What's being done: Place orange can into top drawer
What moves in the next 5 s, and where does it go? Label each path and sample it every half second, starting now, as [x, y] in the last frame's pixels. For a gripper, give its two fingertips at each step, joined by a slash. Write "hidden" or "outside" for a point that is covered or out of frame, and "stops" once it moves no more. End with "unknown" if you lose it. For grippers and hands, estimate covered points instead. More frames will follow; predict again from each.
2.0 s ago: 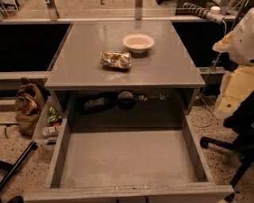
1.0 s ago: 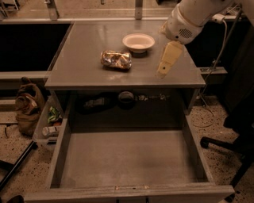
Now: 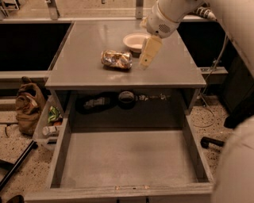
orange can: [116, 60] [116, 60] [116, 60] [116, 60] [116, 60] [116, 60] [115, 59] [114, 57] [115, 55] [114, 43] [108, 37]
robot gripper: [142, 69]/[141, 53] [125, 63]/[124, 48] [120, 62]/[119, 47] [121, 64]/[120, 49] [121, 67]/[121, 52] [120, 69]/[120, 53] [119, 68]/[119, 53] [118, 66]/[117, 51] [119, 63]/[119, 48] [118, 51]/[119, 34] [113, 47]/[114, 26]

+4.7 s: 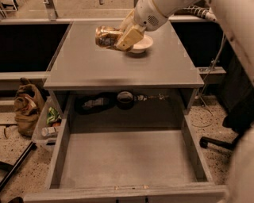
orange can: [114, 39] [106, 44] [98, 65] [97, 70] [94, 80] [91, 95] [87, 109] [102, 115] [108, 120] [110, 123] [111, 126]
robot gripper: [118, 47]/[119, 30] [111, 54]/[111, 33] [103, 75]/[102, 54] [101, 78]/[101, 58] [98, 88]/[99, 67] [94, 102]/[95, 82] [91, 116]/[92, 98] [104, 122]/[106, 103] [110, 126]/[113, 108] [112, 130]/[114, 113] [113, 132]/[115, 117]

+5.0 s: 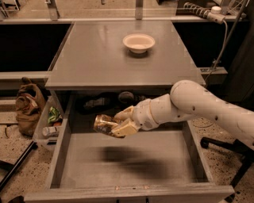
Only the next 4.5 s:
orange can: [111, 126] [113, 129] [113, 131] [116, 136] [118, 140] [121, 143] [124, 145] stops
robot gripper: [113, 132]/[115, 117] [114, 135]/[116, 120] [115, 137]/[117, 122] [118, 141]/[119, 127] [120, 146]/[121, 132] [123, 148]/[125, 134] [125, 150]/[128, 136] [125, 151]/[128, 137] [124, 153]/[129, 137] [124, 154]/[130, 137]

